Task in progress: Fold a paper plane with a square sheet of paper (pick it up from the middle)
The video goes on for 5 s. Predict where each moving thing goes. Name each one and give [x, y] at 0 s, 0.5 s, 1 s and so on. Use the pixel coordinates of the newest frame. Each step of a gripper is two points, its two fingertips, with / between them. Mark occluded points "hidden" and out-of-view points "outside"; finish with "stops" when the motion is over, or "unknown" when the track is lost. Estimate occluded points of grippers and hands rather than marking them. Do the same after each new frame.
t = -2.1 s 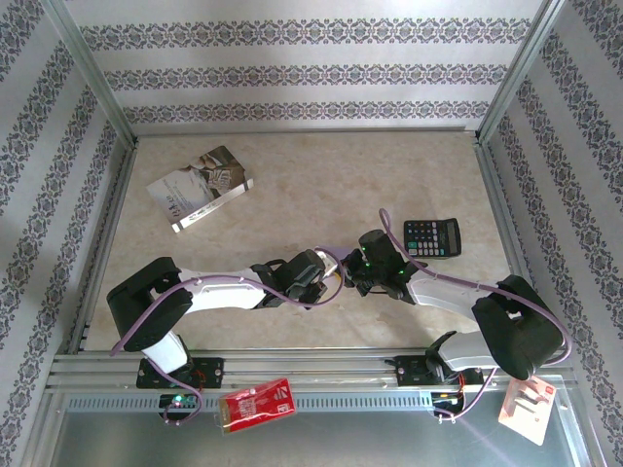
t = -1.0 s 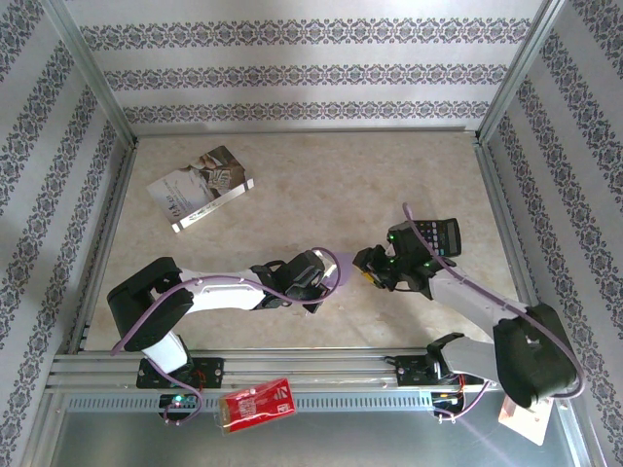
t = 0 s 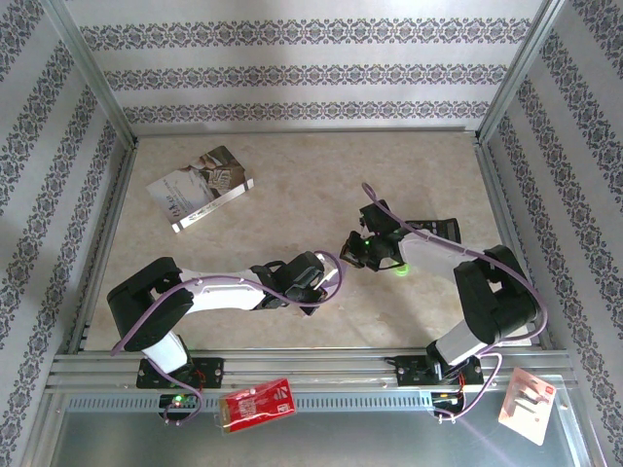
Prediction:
purple folded paper: [330, 277] [330, 279] [331, 281] [337, 286] [343, 291] [343, 291] [341, 289] [335, 286] [329, 281] [325, 280] [322, 280]
robot's left gripper: [321, 294]/[322, 296] [321, 299]/[322, 299] [323, 302]/[323, 302] [338, 306]/[338, 306] [341, 310]/[341, 310] [341, 312]/[341, 312] [340, 310]/[340, 310] [331, 306]/[331, 306] [327, 299]/[327, 299] [323, 300]/[323, 300] [320, 299]/[320, 299]
robot's right gripper: [343, 258]/[343, 259] [343, 262]/[343, 262] [340, 259]/[345, 262] [355, 243]/[364, 248] [366, 267]/[375, 272] [370, 279]/[380, 283] [370, 279]/[379, 283] [356, 281]/[365, 284] [350, 281]/[359, 283] [348, 282]/[356, 284] [335, 281]/[342, 283]

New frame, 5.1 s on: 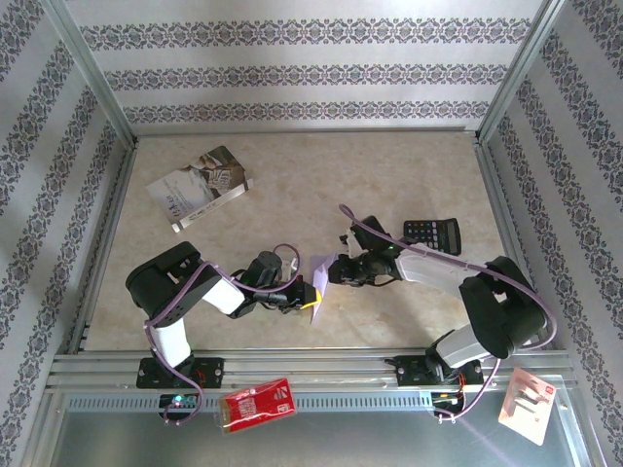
robot's left gripper: [320, 299]/[320, 299] [320, 299]/[320, 299] [320, 299]/[320, 299] [320, 299]/[320, 299] [317, 299]/[318, 298] [305, 297]/[314, 294] [309, 298]/[320, 297] [307, 304]/[312, 303] [305, 305]/[311, 304] [322, 297]/[323, 297] [323, 301]/[323, 301]
robot's right gripper: [330, 280]/[335, 281] [315, 278]/[318, 278] stops

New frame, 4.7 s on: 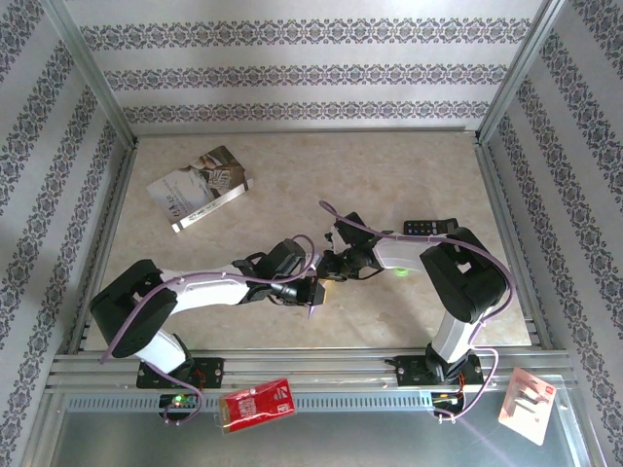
robot's left gripper: [324, 300]/[325, 300] [319, 305]/[320, 305] [317, 306]/[318, 306] [318, 307]/[319, 307] [319, 308]/[319, 308] [317, 310]/[317, 310] [315, 314]/[316, 314] [313, 318]/[313, 318] [311, 327]/[311, 327] [312, 323]/[312, 323] [316, 308]/[318, 308]

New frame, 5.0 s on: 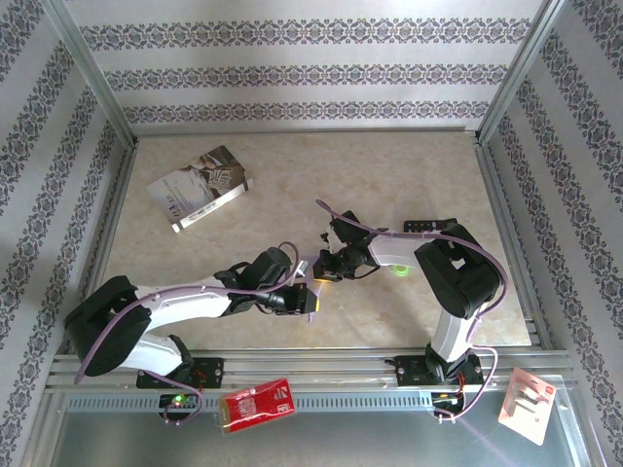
robot's left gripper: [316, 308]/[318, 308] [317, 313]/[318, 313] [313, 323]/[313, 323] [317, 312]/[317, 312] [316, 306]/[316, 306] [312, 311]/[312, 311] [310, 315]/[310, 315] stops
robot's right gripper: [316, 278]/[316, 278] [316, 278]/[316, 278] [316, 278]/[316, 278] [316, 278]/[316, 278] [316, 278]/[316, 278] [315, 277]/[317, 278] [320, 265]/[322, 265] [315, 302]/[315, 302] [311, 304]/[311, 304] [312, 301]/[313, 301] [314, 294]/[314, 294]

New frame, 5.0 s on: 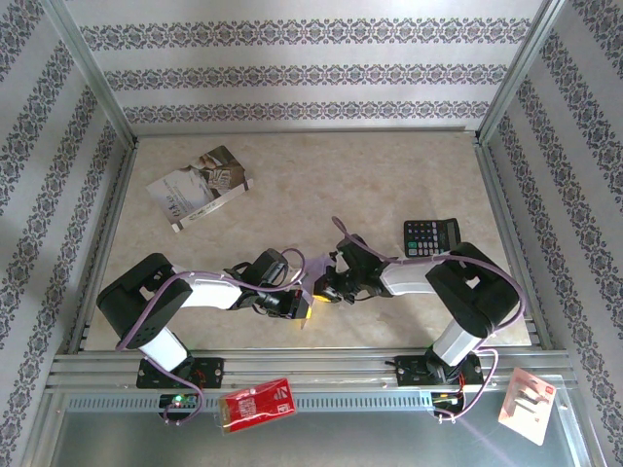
robot's left gripper: [308, 316]/[308, 316] [308, 316]/[308, 316] [308, 316]/[308, 316] [308, 316]/[308, 316] [308, 316]/[308, 316] [308, 316]/[308, 316] [305, 316]/[306, 316] [272, 262]/[282, 259] [253, 268]/[264, 262] [252, 271]/[265, 265] [246, 266]/[260, 258]
robot's right gripper: [314, 294]/[314, 294] [319, 281]/[319, 281] [329, 263]/[329, 263] [339, 252]/[339, 252] [318, 267]/[318, 267] [321, 259]/[321, 260] [336, 242]/[336, 242] [314, 265]/[330, 268] [299, 280]/[325, 279] [318, 280]/[326, 279] [299, 270]/[299, 270]

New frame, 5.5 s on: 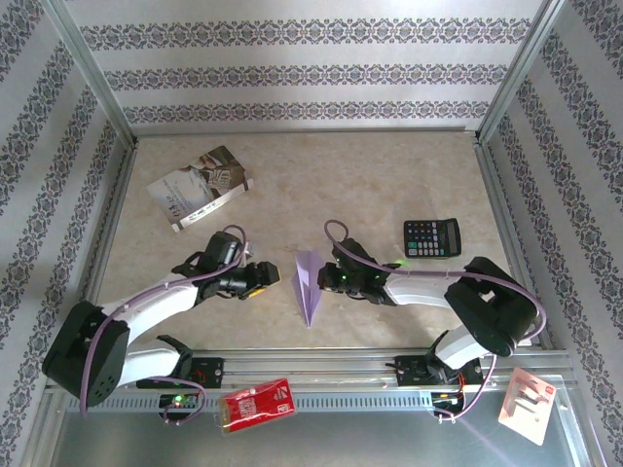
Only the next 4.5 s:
purple folded paper: [309, 282] [313, 282] [318, 283] [322, 283] [319, 278] [315, 270] stops
robot's left gripper: [264, 287]/[279, 279] [290, 287]/[305, 282] [303, 281]/[317, 277] [313, 275]/[317, 275] [305, 273]/[305, 273] [299, 265]/[299, 265] [296, 263]/[299, 262] [289, 254]/[299, 249] [233, 208]/[257, 201] [171, 226]/[206, 221]
robot's right gripper: [320, 278]/[320, 278] [331, 282]/[331, 282] [331, 282]/[331, 282] [331, 282]/[331, 282] [333, 277]/[333, 277] [328, 265]/[328, 265] [327, 263]/[329, 264] [330, 253]/[337, 256] [376, 210]/[405, 215] [415, 218]/[450, 224]

